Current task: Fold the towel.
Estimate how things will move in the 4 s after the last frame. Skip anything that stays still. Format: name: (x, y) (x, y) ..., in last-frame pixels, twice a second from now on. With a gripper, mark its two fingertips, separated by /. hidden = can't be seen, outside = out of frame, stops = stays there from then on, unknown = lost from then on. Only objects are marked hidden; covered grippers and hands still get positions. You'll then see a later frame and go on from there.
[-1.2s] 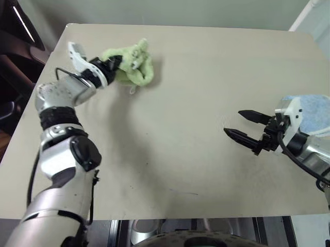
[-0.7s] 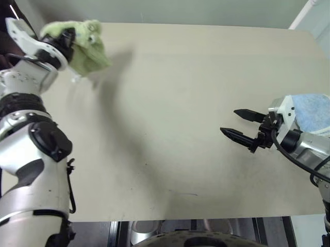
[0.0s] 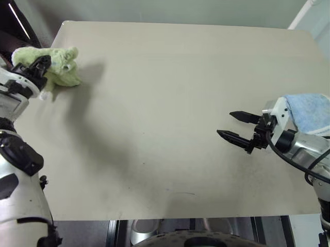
green towel: (49, 67) (60, 74) (71, 83) (74, 94) (73, 94) (84, 92) (80, 95) (80, 97) (80, 98)
left gripper: (50, 56)/(51, 62) (61, 68)/(61, 74) (70, 82)/(69, 87) (78, 103)/(76, 108) (77, 102)/(75, 107) (95, 95)/(93, 99) (91, 90)/(93, 107) (86, 101)/(83, 116) (116, 114)/(109, 115)

